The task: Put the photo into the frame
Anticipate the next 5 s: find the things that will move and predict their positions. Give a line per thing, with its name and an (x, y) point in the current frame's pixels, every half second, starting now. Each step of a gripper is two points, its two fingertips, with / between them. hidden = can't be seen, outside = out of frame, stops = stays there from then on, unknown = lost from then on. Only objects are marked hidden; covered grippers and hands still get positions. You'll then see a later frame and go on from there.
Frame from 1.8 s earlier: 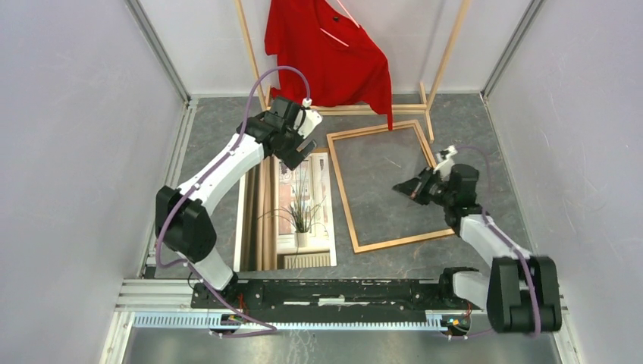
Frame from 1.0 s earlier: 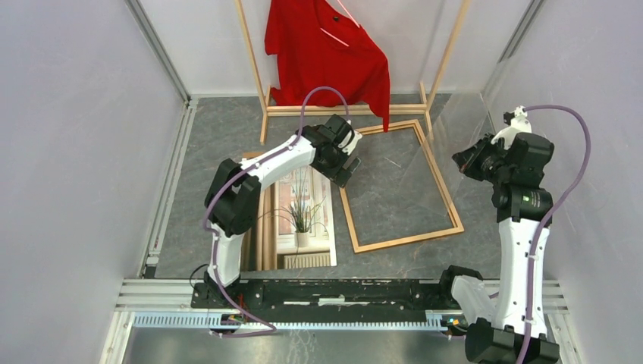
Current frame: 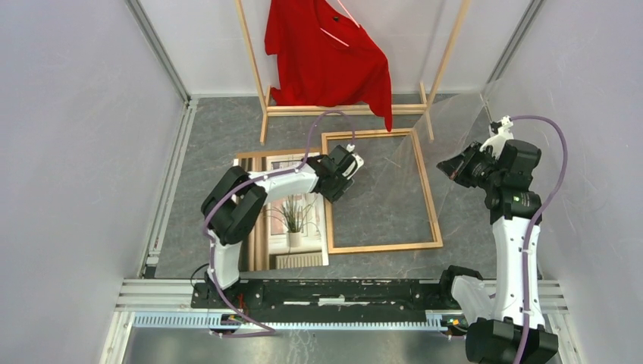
wooden picture frame: (380, 190) (358, 193) stops
clear pane: (429, 164) (426, 170) (404, 164) (357, 155) (332, 168) (345, 181) (350, 188) stops
photo of a potted plant: (278, 211) (257, 209) (251, 209) stops
brown backing board: (279, 206) (259, 204) (253, 203) stops
robot's left gripper: (320, 185)/(332, 197) (302, 184)/(312, 197) (296, 162)/(314, 182) (239, 133)/(264, 142) (221, 152)/(247, 157) (226, 157)/(251, 162) (229, 161)/(253, 166) (233, 161)/(257, 167) (236, 162)/(260, 168) (237, 162)/(261, 169) (239, 168)/(263, 174)
robot's right gripper: (439, 164)/(439, 164) (430, 173)/(430, 173) (416, 166)/(416, 166) (383, 157)/(383, 157) (351, 182)/(351, 182) (368, 183)/(368, 183) (378, 194)/(378, 194) (383, 199)/(383, 199) stops

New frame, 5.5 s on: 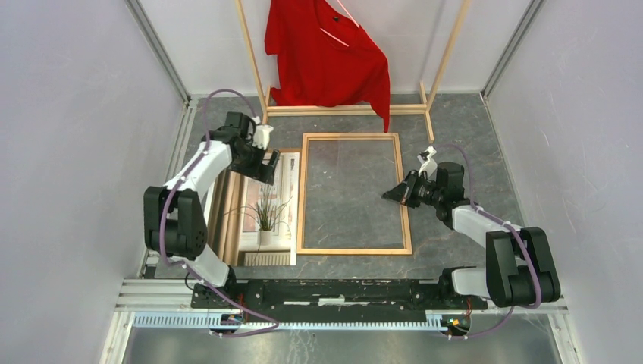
clear pane: (353, 192) (353, 191) (352, 190) (351, 188) (351, 190) (351, 193) (351, 194) (350, 193) (346, 188) (343, 183) (342, 181)
robot's left gripper: (251, 174)/(273, 183) (274, 187)/(294, 197) (279, 190)/(297, 200) (280, 190)/(298, 201) (279, 194)/(296, 204) (279, 194)/(295, 204) (278, 194)/(295, 204) (278, 193)/(295, 204) (275, 193)/(292, 203) stops
robot's right gripper: (383, 195)/(383, 195) (382, 195)/(382, 195) (382, 194)/(382, 194) (381, 191)/(381, 191) (381, 196)/(381, 196) (380, 198)/(380, 198) (382, 197)/(392, 202) (377, 200)/(391, 203) (372, 184)/(380, 185) (367, 176)/(369, 176) (363, 176)/(364, 176)

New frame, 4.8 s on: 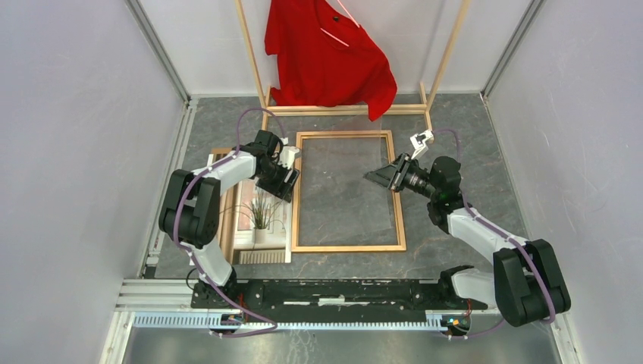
robot's right gripper: (364, 175)/(366, 176) (359, 176)/(360, 176) (358, 177)/(359, 177) (365, 186)/(366, 186) (367, 193)/(370, 193) (366, 192)/(368, 193) (363, 185)/(364, 186) (358, 182)/(359, 183) (349, 177)/(350, 178) (348, 179)/(349, 180) (355, 182)/(357, 183)

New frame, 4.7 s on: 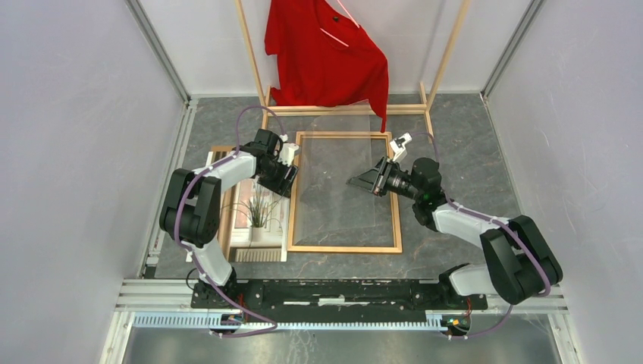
clear pane: (338, 180) (341, 185) (344, 190) stops
robot's right gripper: (347, 181)/(349, 182) (357, 185)/(360, 185) (364, 191)/(369, 193) (365, 194)/(370, 196) (365, 195)/(371, 197) (363, 195)/(374, 198) (361, 193)/(379, 196) (363, 195)/(385, 195) (366, 196)/(390, 196) (370, 194)/(394, 193) (372, 188)/(397, 186)

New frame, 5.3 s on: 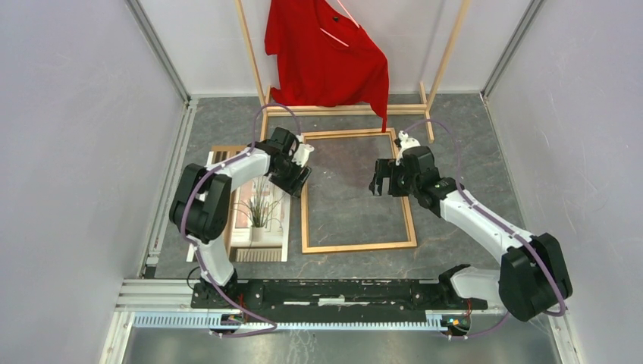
robot's left gripper: (287, 188)/(300, 196) (244, 173)/(264, 179) (169, 195)/(192, 196) (182, 217)/(203, 220) stops
robot's right gripper: (370, 187)/(395, 186) (310, 199)/(333, 192) (266, 224)/(289, 214) (271, 243)/(294, 235) (266, 251)/(289, 244) (265, 251)/(287, 243) (254, 233)/(274, 229) (273, 248)/(291, 251) (273, 245)/(290, 250) (272, 259)/(291, 263) (268, 256)/(286, 262)

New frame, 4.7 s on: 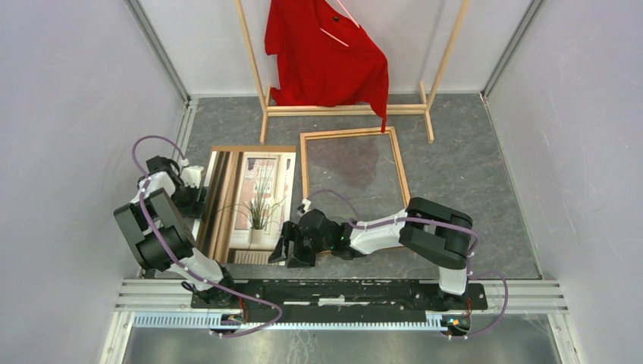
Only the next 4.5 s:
photo of a potted plant: (244, 207) (244, 207) (244, 206) (242, 205) (251, 174) (282, 113) (312, 155) (338, 192) (336, 200) (353, 202)
robot's left gripper: (184, 217)/(203, 220) (184, 217)/(203, 220) (184, 217)/(203, 220) (184, 217)/(203, 220) (184, 218)/(204, 221) (176, 205)/(201, 209) (178, 205)/(203, 209) (178, 205)/(203, 209) stops
robot's right gripper: (270, 260)/(288, 265) (264, 252)/(280, 258) (264, 246)/(278, 251) (269, 226)/(278, 230) (268, 214)/(268, 214) (320, 142)/(320, 142) (385, 165)/(385, 165) (358, 209)/(358, 209) (330, 231)/(330, 231) (335, 233)/(335, 233)

